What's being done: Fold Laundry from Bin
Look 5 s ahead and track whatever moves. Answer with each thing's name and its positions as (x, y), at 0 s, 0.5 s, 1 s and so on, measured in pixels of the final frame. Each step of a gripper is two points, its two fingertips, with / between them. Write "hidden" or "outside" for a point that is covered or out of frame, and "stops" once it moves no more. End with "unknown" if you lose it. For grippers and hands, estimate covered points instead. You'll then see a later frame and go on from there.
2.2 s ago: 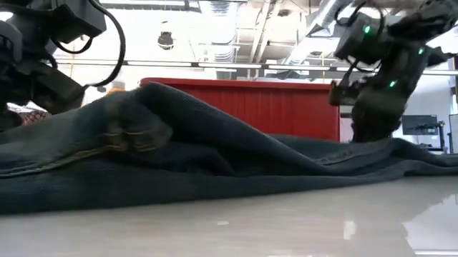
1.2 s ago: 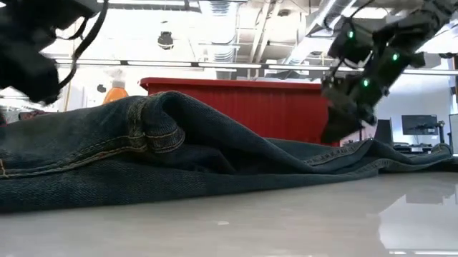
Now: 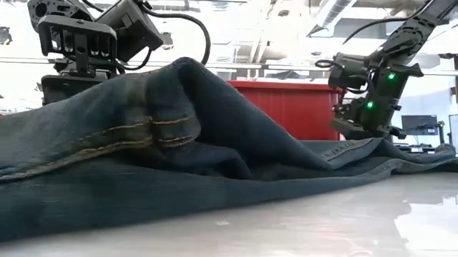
dark blue jeans: (168, 153) (150, 150) (136, 146) (135, 148) (129, 156) (129, 156) (129, 166) (131, 169) (135, 170) stops
left gripper: (79, 170)/(89, 170) (51, 171)/(62, 171) (29, 173)/(39, 173) (25, 173)/(36, 173) (21, 166)/(31, 166) (60, 144)/(71, 144) (55, 170)/(68, 170) outside outside outside outside
right gripper: (349, 159)/(359, 160) (354, 156)/(364, 157) (358, 154)/(368, 154) (361, 154)/(371, 154) (367, 151)/(378, 152) (364, 133)/(375, 135) (377, 126)/(383, 128) (376, 139)/(381, 140) (370, 156)/(376, 156) (347, 150)/(356, 151) (336, 144)/(348, 145)

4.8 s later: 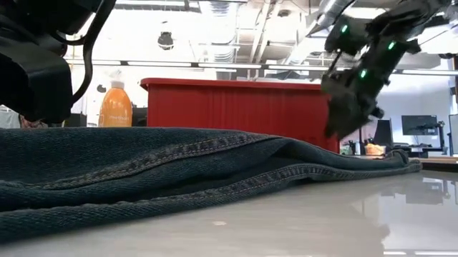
dark blue jeans: (136, 171) (136, 171) (136, 171) (147, 171) (181, 162) (222, 143) (222, 140) (236, 139) (252, 134) (269, 129) (248, 128)
left gripper: outside outside outside outside (67, 169)/(80, 169) (200, 156)/(208, 153) (252, 130)/(273, 109) (372, 132)/(386, 118) (265, 96)/(276, 87) (159, 60)/(165, 56) (170, 46)/(176, 41)
right gripper: (326, 136)/(338, 139) (350, 155)/(362, 154) (351, 163)/(365, 164) (356, 150)/(364, 151) (365, 96)/(371, 97) (366, 11)/(372, 12) outside outside outside outside outside

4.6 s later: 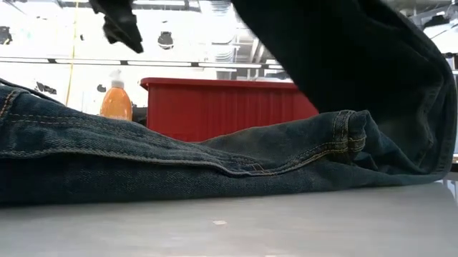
dark blue jeans: (272, 128) (242, 128) (217, 128) (209, 131) (202, 134) (200, 134) (199, 134) (198, 132) (193, 121) (198, 137) (195, 142)
left gripper: (137, 53)/(142, 50) (179, 44)/(185, 39) (202, 37)/(209, 30) (152, 34)/(160, 30) (102, 31)/(110, 31) (99, 55)/(109, 54) (107, 86)/(119, 84) (116, 102)/(129, 99) (122, 61)/(135, 57) (114, 97)/(128, 95) (123, 100)/(137, 97)
right gripper: outside outside (132, 11)/(140, 13) outside outside outside outside outside outside (328, 72)/(335, 74) (339, 97)/(346, 103)

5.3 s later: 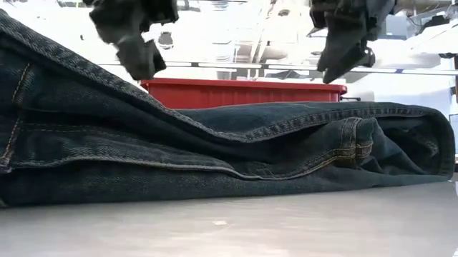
dark blue jeans: (193, 141) (175, 143) (172, 147) (172, 147) (182, 158) (179, 157) (177, 155) (176, 155) (175, 155) (175, 155) (186, 149)
left gripper: (139, 80)/(152, 77) (100, 150)/(114, 148) (117, 110)/(129, 104) (111, 128)/(130, 121) (50, 157)/(89, 151) (47, 96)/(68, 91) (45, 130)/(71, 125) (72, 101)/(83, 99) (76, 87)/(112, 86) (135, 97)/(147, 80) (172, 115)/(199, 89)
right gripper: (318, 70)/(326, 84) (365, 146)/(374, 148) (332, 100)/(337, 106) (309, 136)/(316, 138) (309, 151)/(316, 153) (323, 107)/(330, 112) (355, 148)/(364, 151) (333, 111)/(345, 122) (323, 125)/(340, 135) (319, 143)/(331, 153) (339, 126)/(348, 133)

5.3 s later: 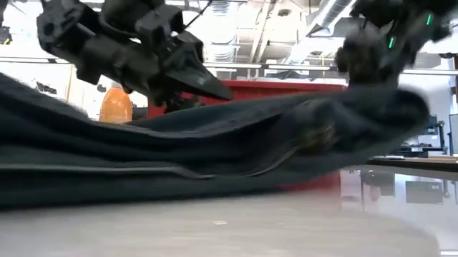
dark blue jeans: (193, 144) (294, 121) (321, 118) (313, 118) (304, 119) (315, 122) (335, 121) (353, 114) (347, 111) stops
left gripper: (188, 125)/(232, 96) (258, 99)/(281, 79) (265, 105)/(283, 92) (216, 82)/(243, 52) (204, 72)/(251, 26) (293, 95)/(339, 61) (347, 92)/(379, 67) (309, 67)/(342, 40) (185, 35)/(225, 0) (218, 63)/(255, 24) (263, 102)/(291, 66)

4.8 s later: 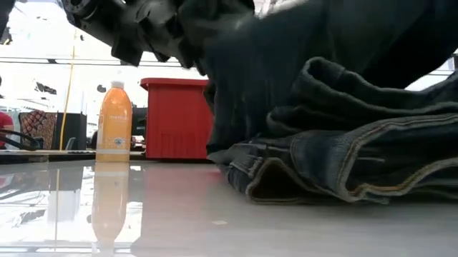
dark blue jeans: (347, 107) (347, 114) (322, 121) (289, 131) (272, 131) (275, 137) (233, 135) (172, 129) (156, 132) (147, 134) (147, 134)
left gripper: (261, 96)/(290, 61) (265, 111)/(293, 75) (247, 102)/(289, 63) (220, 88)/(284, 41) (192, 91)/(273, 46) (160, 123)/(203, 105) (133, 103)/(169, 97) (105, 64)/(151, 61) (58, 89)/(94, 85) (50, 105)/(78, 101) (99, 109)/(119, 103)
right gripper: outside outside outside (351, 125)/(376, 132) (327, 36)/(365, 61) (352, 92)/(383, 104) (315, 106)/(352, 113) (257, 94)/(305, 101) (274, 83)/(324, 94) (247, 70)/(309, 87) (152, 54)/(242, 82)

